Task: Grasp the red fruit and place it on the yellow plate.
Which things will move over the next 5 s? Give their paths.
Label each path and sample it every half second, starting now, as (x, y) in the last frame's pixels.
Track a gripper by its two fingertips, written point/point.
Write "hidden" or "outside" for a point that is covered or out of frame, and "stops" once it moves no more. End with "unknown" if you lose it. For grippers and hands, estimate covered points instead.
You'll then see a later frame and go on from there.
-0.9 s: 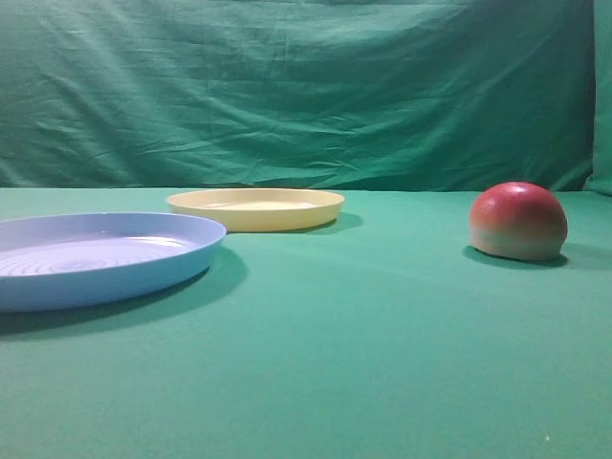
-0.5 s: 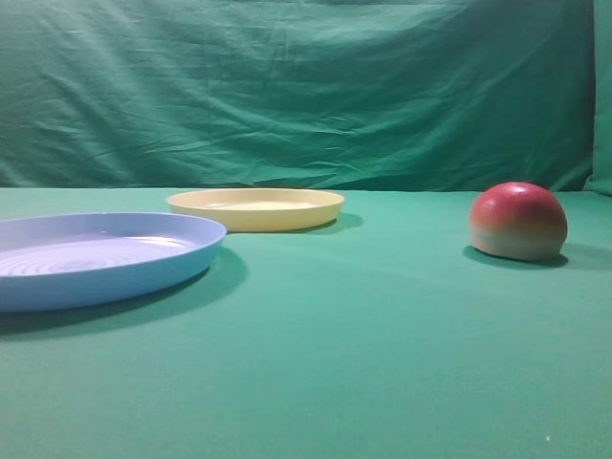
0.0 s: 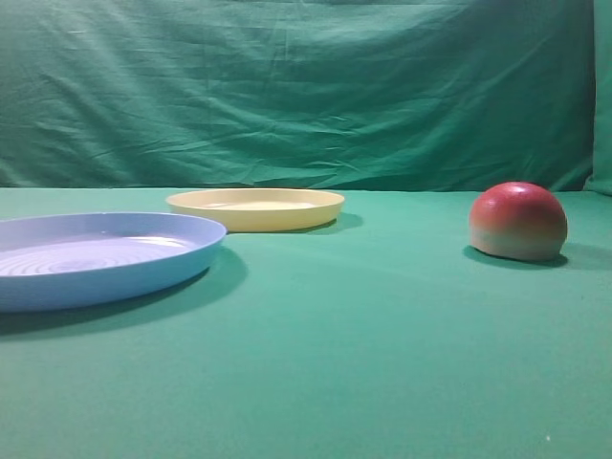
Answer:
red fruit: (518, 221) (518, 221) (518, 221) (518, 221) (518, 221) (518, 221) (518, 221) (518, 221) (478, 177) (336, 108) (282, 132)
black robot gripper: outside outside outside outside outside (505, 91)/(610, 88) (458, 147)/(554, 142) (466, 234)/(553, 222) (446, 202)/(509, 185) (312, 121)/(360, 110) outside

